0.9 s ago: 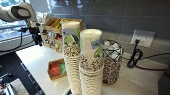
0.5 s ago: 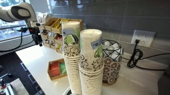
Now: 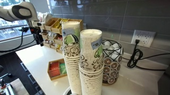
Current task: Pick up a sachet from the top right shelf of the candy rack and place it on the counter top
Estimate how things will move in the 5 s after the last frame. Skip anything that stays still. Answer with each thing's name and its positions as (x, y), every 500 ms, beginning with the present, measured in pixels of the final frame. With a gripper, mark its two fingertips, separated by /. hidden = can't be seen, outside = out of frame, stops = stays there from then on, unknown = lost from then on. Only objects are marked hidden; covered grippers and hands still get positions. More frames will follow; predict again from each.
gripper: (43, 46)/(39, 45) (46, 42)/(44, 39) (45, 41)/(44, 37) (49, 36)/(49, 30) (54, 33)/(56, 26) (55, 32)/(57, 25) (59, 29)/(60, 22) (62, 30)/(62, 23) (63, 29)/(64, 24) (64, 29)/(64, 25) (64, 27)/(64, 27)

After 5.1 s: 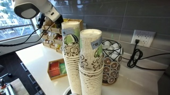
yellow sachet: hidden hidden (57, 23) (46, 25) (41, 32) (35, 40) (34, 49) (39, 58) (46, 63) stops
gripper: (65, 27)/(65, 27) (65, 24)/(65, 24) (59, 19)/(59, 19) (43, 23)/(43, 23) (38, 29)/(38, 29) (33, 35)/(34, 35) (33, 47)/(33, 47) (38, 54)/(38, 54) (40, 51)/(40, 49) (38, 42)/(35, 39) (31, 37)/(28, 34)

